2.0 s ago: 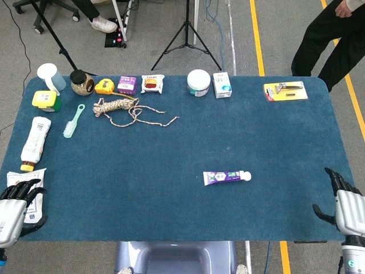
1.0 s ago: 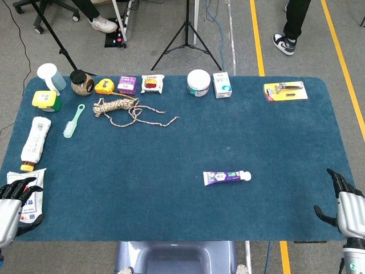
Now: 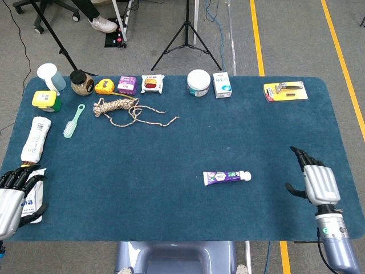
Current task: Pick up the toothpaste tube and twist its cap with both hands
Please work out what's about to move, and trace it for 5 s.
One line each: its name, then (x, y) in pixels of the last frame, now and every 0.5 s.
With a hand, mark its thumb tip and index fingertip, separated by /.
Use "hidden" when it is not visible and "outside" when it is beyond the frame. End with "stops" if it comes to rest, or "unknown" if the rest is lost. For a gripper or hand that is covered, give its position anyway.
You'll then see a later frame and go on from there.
purple toothpaste tube: (226, 177) (226, 177) (226, 177) (226, 177) (226, 176) (226, 170) (225, 168) (225, 168) (225, 168) (225, 168) (229, 170)
left robot hand: (47, 204)/(47, 178) (51, 203)/(51, 178) (51, 205)/(51, 180) (47, 208)/(47, 183) (43, 210)/(43, 184) (43, 210)/(43, 184) (42, 210)/(41, 185) (42, 211)/(41, 186) (39, 213)/(38, 188) stops
right robot hand: (286, 183)/(290, 147) (258, 177)/(258, 142) (245, 180)/(242, 147) (240, 184)/(234, 152) (240, 179)/(234, 148) (244, 164)/(238, 134) (239, 155)/(232, 126) (228, 160)/(221, 139) (204, 174)/(200, 153) (202, 179)/(201, 161) (208, 185)/(210, 168)

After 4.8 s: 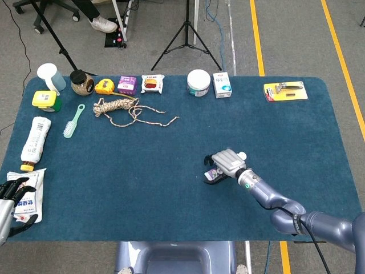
purple toothpaste tube: (225, 167) (233, 174) (243, 179) (246, 181) (246, 181) (244, 180) (223, 165) (228, 170) stops
left robot hand: (37, 215)/(36, 190) (41, 214)/(40, 189) (46, 213)/(46, 188) (47, 213)/(47, 188) (48, 212)/(48, 187) (45, 212)/(45, 188) (40, 214)/(39, 189) (40, 214)/(39, 189) (35, 215)/(33, 190) (30, 216)/(29, 191) (32, 216)/(30, 191)
right robot hand: (204, 181)/(205, 164) (212, 190)/(214, 173) (222, 196)/(225, 178) (235, 188)/(240, 172) (249, 185)/(257, 173) (245, 180)/(255, 171) (229, 175)/(239, 165) (220, 168)/(226, 150) (211, 172)/(214, 147) (203, 178)/(202, 147) (199, 193)/(195, 163)

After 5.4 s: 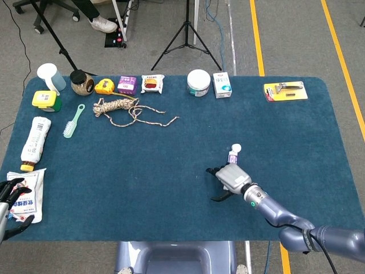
purple toothpaste tube: (232, 168) (237, 167) (237, 166) (238, 166) (237, 166) (236, 173) stops
left robot hand: (34, 215)/(32, 191) (37, 214)/(36, 189) (40, 213)/(40, 189) (40, 213)/(40, 189) (36, 214)/(35, 189) (34, 215)/(33, 190) (35, 214)/(33, 189) (33, 215)/(32, 189) (30, 215)/(28, 190) (27, 215)/(25, 190) (27, 216)/(25, 191)
right robot hand: (211, 199)/(206, 170) (228, 199)/(223, 170) (236, 193)/(235, 166) (235, 183)/(239, 160) (228, 177)/(233, 156) (223, 183)/(228, 165) (227, 186)/(232, 170) (231, 184)/(235, 169) (233, 182)/(235, 168) (233, 180)/(234, 167) (235, 177)/(233, 168)

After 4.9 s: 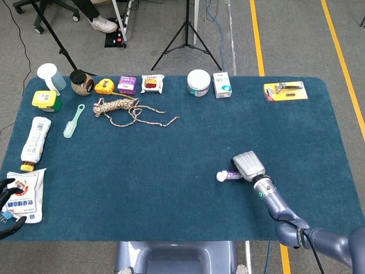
purple toothpaste tube: (237, 175) (237, 173) (234, 172) (228, 173) (223, 172) (220, 172) (217, 171) (213, 170) stops
left robot hand: (26, 216)/(23, 191) (37, 214)/(36, 189) (63, 206)/(65, 180) (99, 194)/(106, 166) (136, 188)/(147, 154) (165, 184)/(174, 149) (178, 180)/(183, 143) (189, 178)/(189, 138) (197, 176)/(194, 137) (199, 174)/(194, 134) (197, 171)/(191, 132)
right robot hand: (235, 178)/(233, 168) (234, 175)/(235, 167) (230, 175)/(232, 167) (225, 176)/(226, 168) (221, 175)/(222, 167) (218, 175)/(219, 166) (214, 174)/(216, 166) (211, 173)/(213, 164) (209, 173)/(211, 164) stops

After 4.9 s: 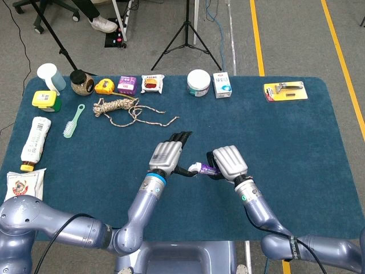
purple toothpaste tube: (211, 171) (211, 172) (212, 172) (209, 176) (203, 177) (200, 177) (200, 176) (201, 174) (200, 174) (200, 173) (200, 171)
left robot hand: (198, 172)/(192, 132) (192, 167)/(187, 128) (192, 161)/(184, 127) (195, 152)/(187, 129) (199, 151)/(197, 134) (206, 149)/(203, 133) (205, 144)/(203, 129) (202, 140)/(203, 126) (202, 140)/(203, 128) stops
right robot hand: (208, 175)/(210, 166) (208, 175)/(211, 166) (207, 175)/(213, 167) (203, 178)/(210, 170) (195, 180)/(203, 170) (189, 178)/(198, 168) (188, 175)/(198, 166) (189, 175)/(199, 165) (190, 175)/(200, 166) (192, 175)/(201, 166) (190, 172)/(200, 164)

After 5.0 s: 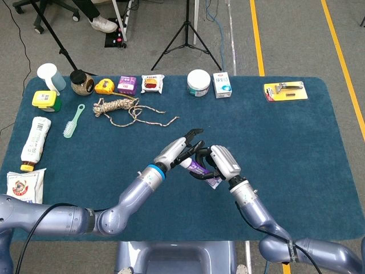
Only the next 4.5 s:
purple toothpaste tube: (200, 171) (202, 169) (204, 170) (212, 176) (223, 178) stops
left robot hand: (204, 142)/(203, 130) (202, 142)/(202, 130) (197, 138)/(196, 124) (174, 133)/(174, 114) (151, 142)/(150, 116) (126, 148)/(122, 119) (96, 158)/(87, 130) (68, 177)/(51, 155) (57, 199)/(39, 176) (54, 208)/(36, 186)
right robot hand: (190, 172)/(200, 164) (192, 170)/(202, 162) (194, 171)/(204, 163) (204, 179)/(211, 170) (216, 181)/(220, 168) (218, 178)/(219, 148) (235, 172)/(240, 150) (273, 167)/(282, 158) (296, 179)/(306, 168) (303, 187)/(315, 175)

